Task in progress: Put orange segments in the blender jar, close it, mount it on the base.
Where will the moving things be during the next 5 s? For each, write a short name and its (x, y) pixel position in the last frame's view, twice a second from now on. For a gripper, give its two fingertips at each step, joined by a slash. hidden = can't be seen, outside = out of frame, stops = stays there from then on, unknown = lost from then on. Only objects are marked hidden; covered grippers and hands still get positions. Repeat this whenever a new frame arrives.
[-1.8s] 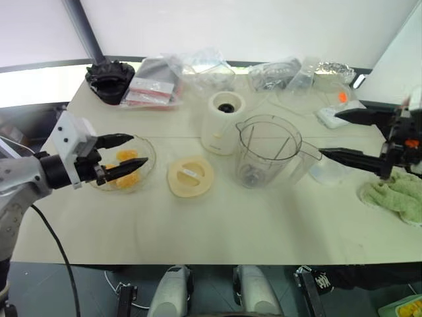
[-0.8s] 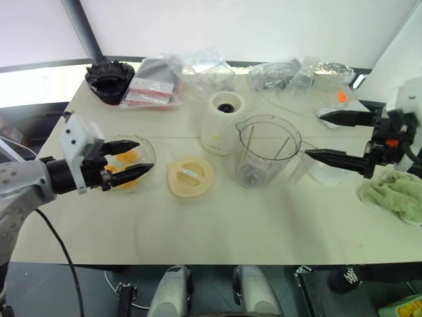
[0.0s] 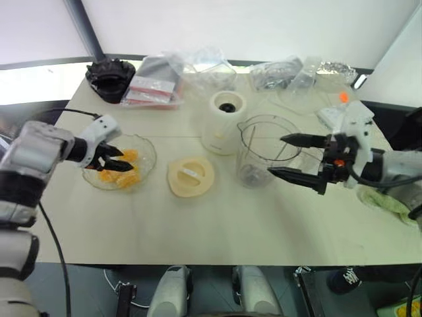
pulpy orange segment: (128, 179) (128, 179) (127, 177) (128, 175) (129, 173) (129, 172) (132, 172) (135, 174) stops
left gripper: (124, 155)/(134, 168) (128, 165)/(135, 177) (128, 170)/(135, 181) (123, 172)/(131, 183) (121, 172)/(129, 184) (123, 172)/(130, 184) (128, 171)/(135, 179) (133, 170)/(136, 172) (136, 161)/(140, 168) (139, 159)/(142, 169) (139, 157)/(144, 171)
right gripper: (280, 139)/(267, 169) (274, 148)/(263, 178) (273, 151)/(262, 181) (274, 151)/(263, 181) (275, 151)/(263, 181) (274, 151)/(262, 181) (272, 150)/(260, 181) (269, 149)/(258, 180) (264, 150)/(255, 181) stops

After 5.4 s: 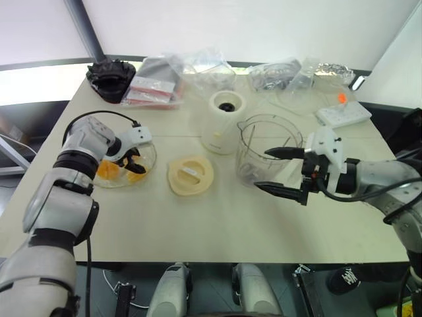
rounded orange segment: (107, 170) (108, 171) (108, 171) (110, 171) (114, 170) (115, 171) (115, 171) (113, 170) (111, 169) (112, 169) (116, 169)
left gripper: (140, 155)/(146, 172) (138, 159)/(144, 175) (137, 162)/(143, 177) (137, 164)/(143, 180) (141, 164)/(147, 179) (144, 165)/(149, 180) (144, 166)/(149, 177) (141, 163)/(145, 170) (138, 158)/(141, 161) (142, 161)/(148, 166) (148, 158)/(156, 165)
right gripper: (264, 153)/(253, 184) (264, 154)/(253, 185) (263, 155)/(253, 186) (265, 154)/(254, 185) (274, 145)/(263, 177) (286, 158)/(274, 190) (284, 156)/(272, 188) (281, 155)/(269, 188) (277, 155)/(266, 188) stops

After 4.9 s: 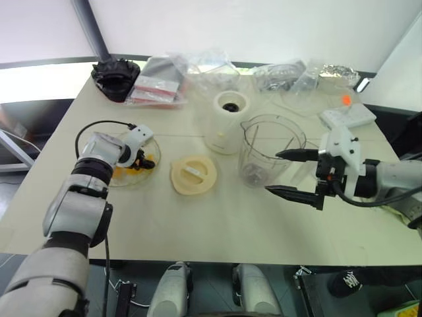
small orange fragment: (150, 158) (152, 159) (154, 160) (151, 164) (146, 163) (140, 148) (137, 135) hidden hidden hidden hidden
left gripper: (148, 158)/(155, 165) (150, 158)/(157, 165) (152, 159)/(158, 166) (149, 160)/(154, 166) (145, 164)/(150, 168) (142, 150)/(145, 153) (140, 137)/(143, 139) (138, 138)/(141, 140) (135, 147)/(138, 149) (135, 148)/(138, 153) (135, 150)/(136, 157)
right gripper: (275, 155)/(264, 187) (276, 155)/(265, 186) (276, 154)/(265, 186) (275, 154)/(264, 186) (273, 155)/(262, 187) (271, 155)/(260, 187) (269, 155)/(258, 187) (265, 155)/(255, 187) (261, 155)/(251, 187) stops

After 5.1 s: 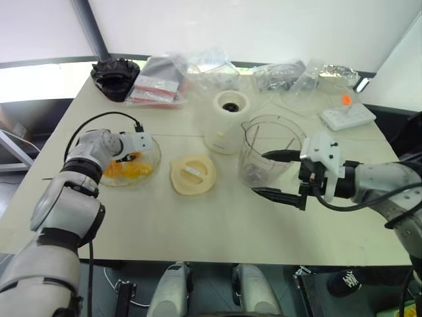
orange segment: (133, 155) (133, 155) (133, 155) (133, 156) (133, 156) (134, 149) (133, 141) (153, 87) (181, 59) (220, 69) (258, 79)
clear blender jar: (272, 152) (273, 153) (273, 153) (274, 153) (274, 153) (274, 153) (274, 153) (275, 153) (278, 157) (284, 166) (290, 176)
left gripper: (134, 150)/(135, 158) (132, 150)/(133, 160) (131, 150)/(132, 160) (131, 151)/(132, 160) (131, 152)/(131, 159) (132, 146)/(132, 153) (131, 140)/(133, 147) (149, 89)/(155, 96) (175, 61)/(183, 70) (213, 68)/(220, 79) (251, 76)/(256, 88)
right gripper: (261, 156)/(251, 189) (261, 157)/(251, 191) (262, 157)/(252, 190) (262, 156)/(252, 190) (262, 156)/(252, 190) (262, 156)/(252, 190) (262, 157)/(251, 190) (265, 157)/(252, 190) (270, 156)/(254, 188) (281, 152)/(260, 183) (292, 148)/(267, 178)

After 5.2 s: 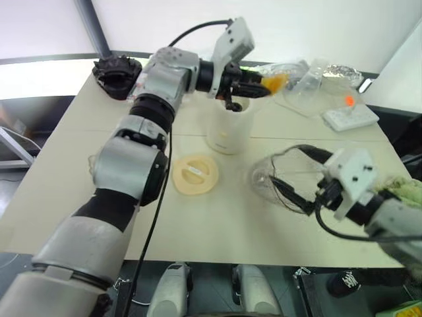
orange segment: (274, 83) (275, 65) (271, 61) (270, 59) (280, 73) (294, 109) (277, 164) (263, 178) (262, 178) (253, 176) (253, 176)
clear blender jar: (293, 180) (290, 172) (281, 158) (280, 155) (280, 154) (284, 155) (285, 155) (285, 155) (285, 155) (274, 153) (274, 153)
left gripper: (266, 79)/(271, 92) (266, 62)/(272, 76) (262, 60)/(268, 73) (261, 58)/(267, 71) (271, 73)/(276, 86) (286, 104)/(289, 116) (289, 109)/(294, 134) (260, 74)/(269, 101) (214, 122)/(226, 144) (214, 143)/(226, 168) (216, 144)/(227, 170)
right gripper: (296, 146)/(269, 176) (285, 132)/(263, 162) (275, 121)/(256, 145) (275, 118)/(256, 141) (308, 61)/(279, 88) (344, 131)/(306, 149) (367, 160)/(324, 171) (401, 176)/(356, 179) (397, 184)/(370, 182) (393, 174)/(374, 176) (377, 170)/(357, 174)

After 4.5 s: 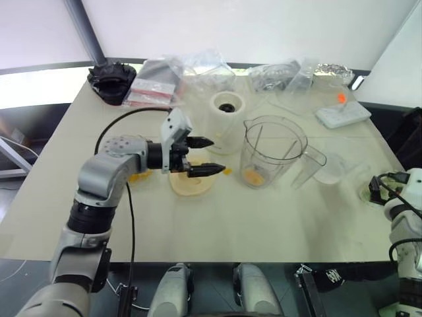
translucent plastic measuring cup: (338, 161) (338, 161) (338, 161) (338, 161) (340, 162) (338, 162) (342, 152) (365, 117) (362, 109) (349, 113) (336, 117)
left gripper: (214, 143)/(226, 168) (216, 144)/(227, 170) (214, 141)/(226, 166) (212, 139)/(225, 164) (213, 137)/(226, 163) (214, 137)/(227, 162) (217, 133)/(231, 159) (221, 127)/(236, 153) (220, 126)/(236, 152) (217, 128)/(233, 153) (214, 130)/(229, 155)
right gripper: (393, 174)/(374, 176) (377, 170)/(357, 174) (375, 164)/(357, 168) (372, 162)/(357, 166) (370, 157)/(361, 162) (372, 161)/(363, 167) (373, 154)/(364, 158) (399, 118)/(390, 120) (396, 103)/(387, 106) (383, 98)/(375, 102) (370, 93)/(364, 97)

